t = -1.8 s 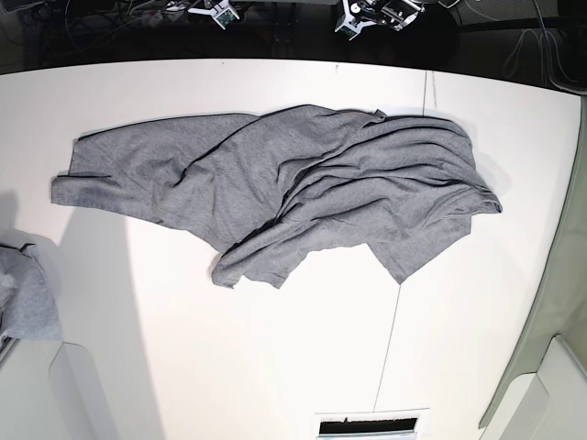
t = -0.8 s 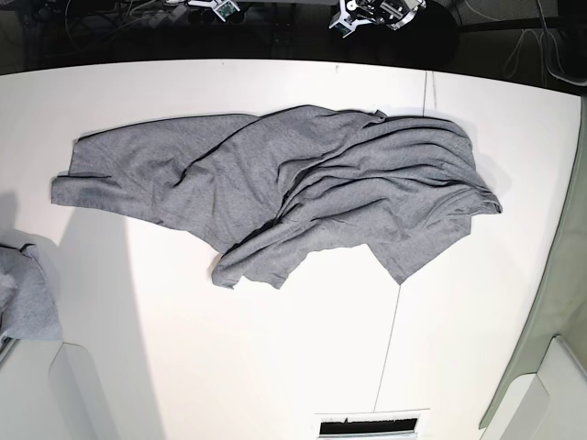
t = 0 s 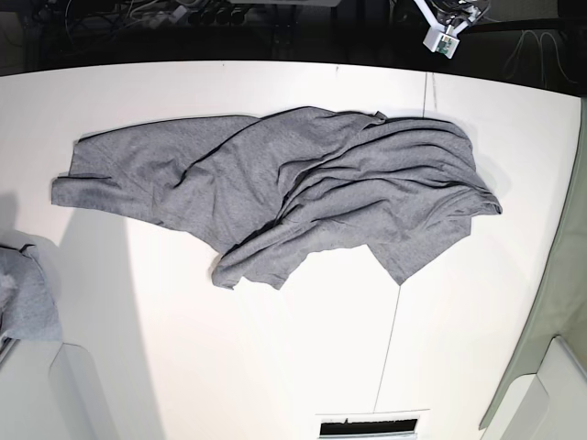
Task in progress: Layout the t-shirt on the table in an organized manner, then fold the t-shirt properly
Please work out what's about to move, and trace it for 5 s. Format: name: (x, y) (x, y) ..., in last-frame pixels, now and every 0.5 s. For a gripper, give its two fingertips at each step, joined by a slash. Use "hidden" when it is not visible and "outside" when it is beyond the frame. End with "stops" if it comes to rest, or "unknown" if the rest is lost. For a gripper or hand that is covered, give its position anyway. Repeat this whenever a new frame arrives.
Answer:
grey t-shirt: (293, 184) (293, 184) (293, 184) (292, 185) (289, 185) (283, 202) (242, 238) (249, 244) (271, 239) stops
robot's left gripper: (403, 26)/(389, 20) (487, 109)/(471, 102) (503, 197)/(478, 184) (452, 225)/(429, 210) (445, 209)/(438, 204) (440, 267)/(438, 266) (361, 354)/(359, 352) (405, 367)/(403, 366) (395, 360)/(394, 359) (393, 347)/(391, 346) (394, 338)/(393, 337)
robot's right gripper: outside (194, 68)/(193, 68) (234, 199)/(233, 199) (306, 252)/(276, 265) (315, 230)/(310, 233) (271, 310)/(270, 311) (158, 330)/(157, 330) (67, 351)/(45, 348) (82, 324)/(58, 318) (57, 270)/(37, 259) (69, 216)/(50, 207)

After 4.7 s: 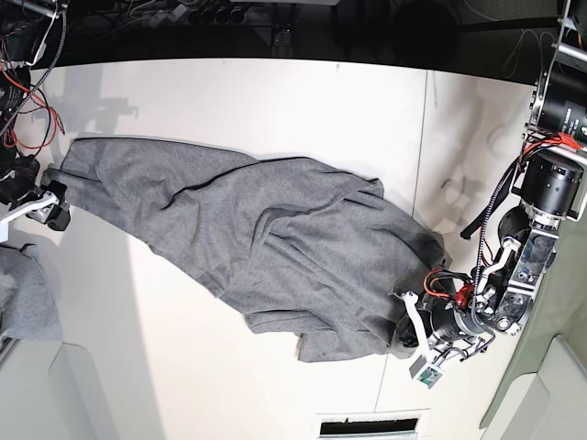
grey t-shirt: (271, 239) (271, 239) (271, 239) (271, 239) (271, 239) (270, 239) (270, 239) (270, 240) (264, 235) (254, 224) (244, 212)
robot's left gripper: (394, 339)/(392, 338) (394, 338)/(393, 337) (395, 337)/(393, 336) (393, 337)/(392, 336) (395, 337)/(394, 335) (397, 330)/(395, 329) (399, 326)/(397, 325) (397, 315)/(395, 314) (432, 337)/(430, 336) (455, 336)/(454, 335) (446, 326)/(430, 319)
robot's right gripper: (66, 234)/(46, 224) (69, 217)/(50, 208) (76, 201)/(56, 192) (106, 179)/(87, 171) (106, 210)/(84, 203) (174, 279)/(149, 279) (236, 303)/(209, 304) (216, 285)/(214, 285) (201, 304)/(199, 304) (142, 158)/(140, 159) (170, 76)/(168, 77)

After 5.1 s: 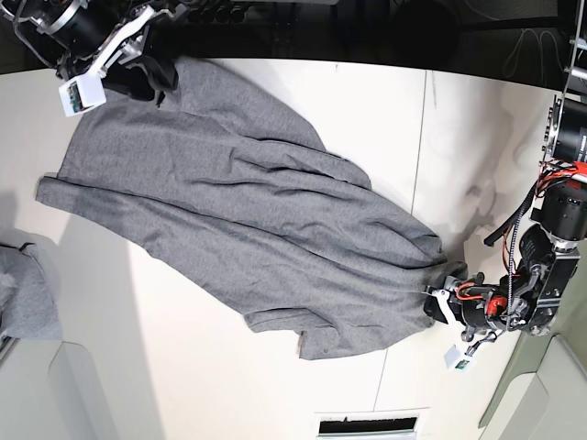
grey t-shirt: (242, 211) (242, 208) (241, 207) (241, 206) (244, 203) (238, 198) (224, 192) (204, 192) (204, 192) (208, 192) (214, 192)
robot's left gripper: (437, 319)/(421, 313) (433, 300)/(420, 294) (445, 247)/(430, 241) (413, 256)/(411, 255) (447, 238)/(446, 237) (444, 267)/(442, 265) (348, 343)/(346, 341) (243, 279)/(224, 251) (337, 307)/(312, 289) (324, 274)/(298, 258) (348, 289)/(346, 287)
robot's right gripper: (177, 87)/(159, 95) (185, 211)/(149, 220) (316, 277)/(285, 289) (325, 267)/(325, 267) (244, 296)/(244, 296) (243, 271)/(221, 276) (204, 242)/(203, 242) (202, 232)/(201, 232) (202, 233)/(201, 233) (205, 230)/(204, 230) (207, 225)/(206, 226)

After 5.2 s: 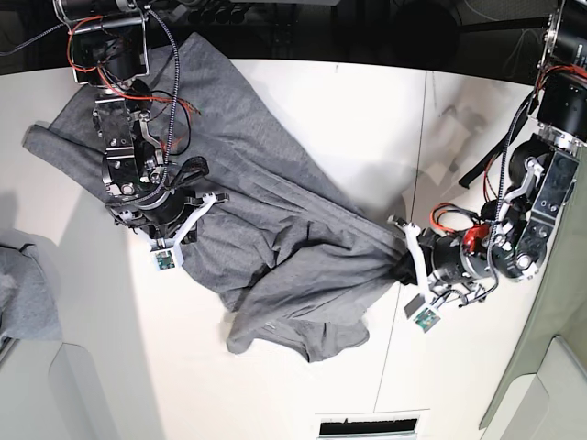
grey t-shirt: (216, 192) (246, 182) (255, 180) (257, 180) (259, 181) (274, 187) (283, 184) (289, 181) (290, 178) (293, 181) (300, 188)
robot's left gripper: (385, 275)/(383, 274) (402, 165)/(386, 150) (470, 285)/(449, 278) (419, 260)/(399, 249) (417, 250)/(403, 242) (491, 272)/(490, 272) (522, 221)/(521, 220) (507, 174)/(506, 174) (499, 163)/(498, 163) (520, 178)/(519, 178) (557, 197)/(556, 197)
robot's right gripper: (202, 225)/(202, 225) (191, 224)/(190, 224) (192, 224)/(191, 224) (192, 224)/(191, 224) (196, 224)/(195, 224) (195, 224)/(195, 224) (195, 223)/(194, 223) (219, 289)/(197, 293) (275, 293)/(254, 302) (259, 324)/(258, 325) (179, 350)/(179, 351)

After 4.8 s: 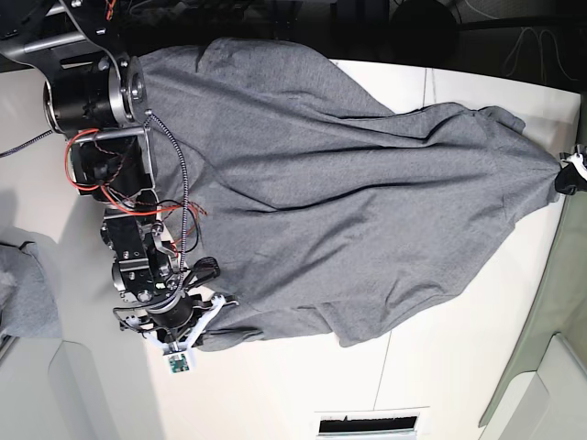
grey t-shirt: (299, 187) (303, 191) (303, 191) (308, 193) (312, 195) (314, 196) (303, 194) (269, 195) (268, 198) stops
robot's left gripper: (554, 195)/(553, 195) (562, 202)/(546, 198) (528, 216)/(514, 207) (459, 129)/(444, 115) (453, 114)/(438, 101) (448, 79)/(434, 65) (439, 78)/(424, 64) (440, 86)/(425, 73) (450, 137)/(433, 123) (457, 143)/(440, 128) (457, 143)/(440, 128)
robot's right gripper: (204, 349)/(203, 349) (195, 338)/(168, 338) (196, 257)/(168, 259) (152, 186)/(126, 190) (128, 192)/(103, 196) (127, 104)/(105, 112) (92, 200)/(91, 200) (41, 273)/(32, 274) (98, 191)/(86, 196) (120, 110)/(96, 123) (132, 101)/(120, 107)

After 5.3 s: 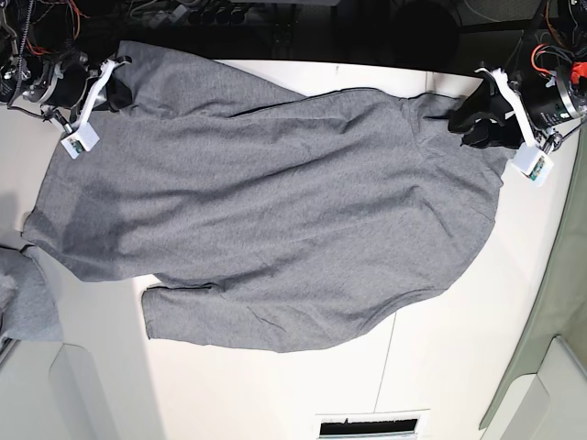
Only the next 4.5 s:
grey t-shirt: (266, 199) (265, 197) (264, 194) (264, 190) (264, 190) (266, 199) (269, 207) (273, 207) (266, 207) (276, 210)
robot's left gripper: (461, 141)/(444, 126) (470, 147)/(453, 131) (470, 148)/(453, 133) (466, 149)/(449, 134) (418, 160)/(416, 159) (402, 207)/(400, 207) (407, 272)/(405, 271) (345, 306)/(343, 305) (287, 230)/(286, 229) (308, 162)/(307, 161)
robot's right gripper: (134, 105)/(133, 106) (178, 30)/(178, 31) (181, 89)/(162, 108) (150, 177)/(150, 177) (122, 222)/(122, 222) (120, 199)/(120, 199) (159, 146)/(159, 146) (190, 183)/(190, 183) (200, 294)/(200, 294) (186, 259)/(186, 259)

